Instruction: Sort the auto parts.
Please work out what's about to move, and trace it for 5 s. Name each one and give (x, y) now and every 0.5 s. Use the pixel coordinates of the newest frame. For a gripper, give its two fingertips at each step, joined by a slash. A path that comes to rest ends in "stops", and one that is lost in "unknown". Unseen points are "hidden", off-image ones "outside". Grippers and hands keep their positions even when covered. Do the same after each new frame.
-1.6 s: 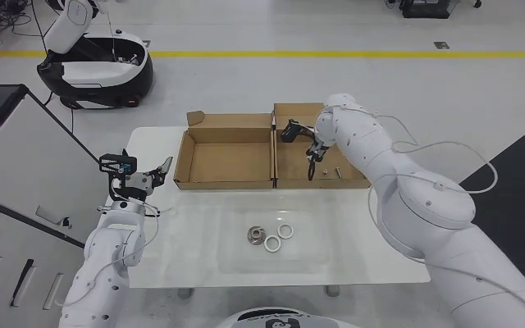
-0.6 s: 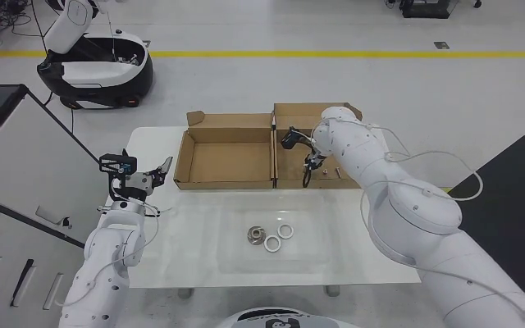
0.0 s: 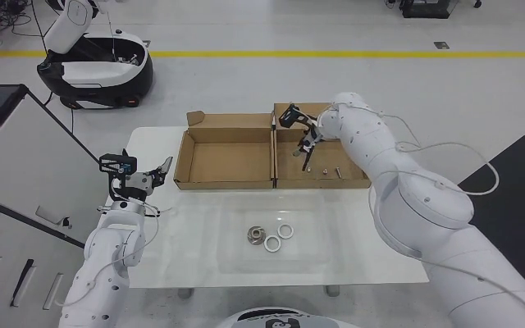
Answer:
robot's left gripper: (121, 153)/(174, 160) (121, 153)/(174, 160) (121, 153)/(174, 160) (121, 153)/(174, 160) (121, 153)/(174, 160) (121, 153)/(174, 160) (122, 152)/(174, 159) (166, 145)/(209, 177) (200, 138)/(229, 185) (250, 154)/(262, 205) (263, 179)/(269, 232)
robot's right gripper: (294, 157)/(312, 136) (280, 140)/(300, 112) (269, 129)/(283, 100) (285, 140)/(290, 107) (327, 170)/(326, 130) (354, 188)/(347, 143) stops

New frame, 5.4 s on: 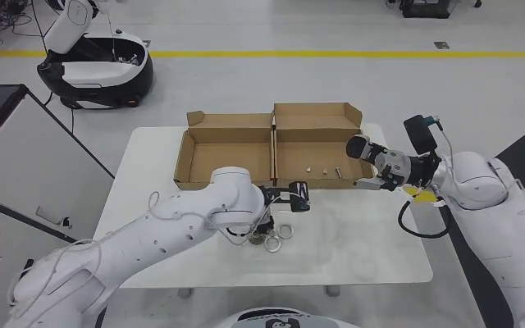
robot's left gripper: (268, 187)/(271, 239) (271, 192)/(277, 241) (273, 195)/(279, 244) (280, 199)/(281, 249) (284, 211)/(284, 243) (285, 215)/(285, 236) (282, 216)/(283, 234) stops

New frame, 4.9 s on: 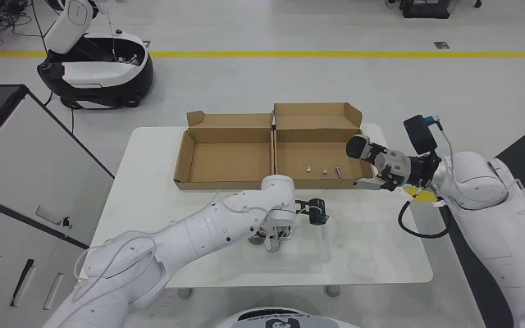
silver metal ring: (285, 232) (283, 231) (282, 230) (283, 225) (267, 218) (251, 204) (253, 200) (248, 192) (242, 189) (220, 182) (203, 175)
robot's left gripper: (282, 219)/(282, 232) (282, 219)/(282, 231) (281, 220)/(281, 230) (282, 219)/(282, 219) (266, 211)/(266, 211) (254, 195)/(254, 196) (259, 189)/(259, 190) (255, 176)/(255, 177) (255, 176)/(255, 177) (247, 170)/(247, 172) (216, 156)/(216, 157)

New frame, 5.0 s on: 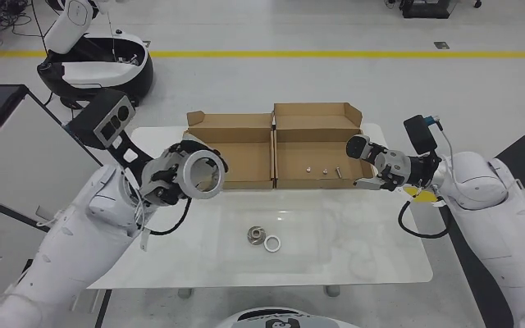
silver metal ring: (203, 175) (213, 177) (163, 168) (151, 169) (112, 172) (64, 172) (113, 150) (207, 113) (247, 114) (259, 128) (258, 135)
robot's left gripper: (216, 156)/(216, 157) (231, 163)/(231, 164) (176, 145)/(175, 147) (199, 159)/(198, 160) (116, 146)/(115, 148) (88, 152)/(87, 153) (128, 129)/(127, 131) (211, 97)/(211, 98) (252, 107)/(252, 108) (256, 123)/(256, 123) (254, 130)/(255, 130)

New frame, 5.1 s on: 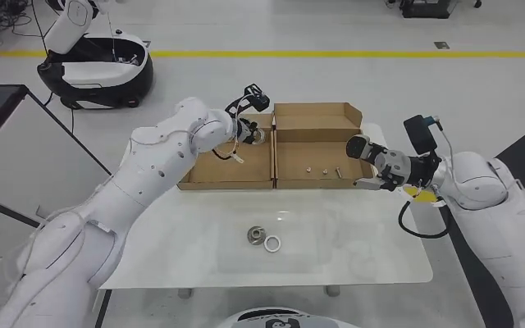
silver metal ring: (258, 136) (251, 143) (247, 153) (244, 163) (244, 165) (244, 166) (244, 166) (244, 166) (244, 166) hidden hidden
robot's left gripper: (253, 132)/(254, 133) (247, 139)/(248, 139) (244, 149)/(244, 149) (241, 159)/(241, 160) (232, 146)/(247, 169) (236, 125)/(251, 160) (248, 132)/(256, 170) (259, 144)/(268, 182) (262, 148)/(269, 190) (271, 174)/(270, 223) (274, 203)/(268, 243)

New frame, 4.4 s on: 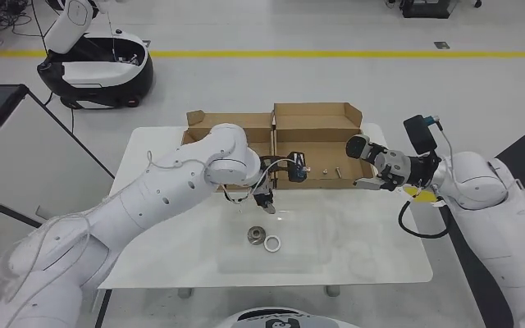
silver metal ring: (272, 244) (272, 244) (272, 244) (272, 244) (272, 244) (272, 244) (272, 244) (272, 240) (273, 221) (269, 208) (264, 195)
robot's left gripper: (269, 168)/(271, 216) (272, 197)/(266, 242) (276, 217)/(273, 241) (276, 224)/(274, 244) (275, 226)/(273, 246) (273, 228)/(272, 247) (273, 228)/(272, 247) (272, 234)/(272, 235) (274, 215)/(274, 216) (271, 194)/(271, 195) (270, 178)/(270, 179)

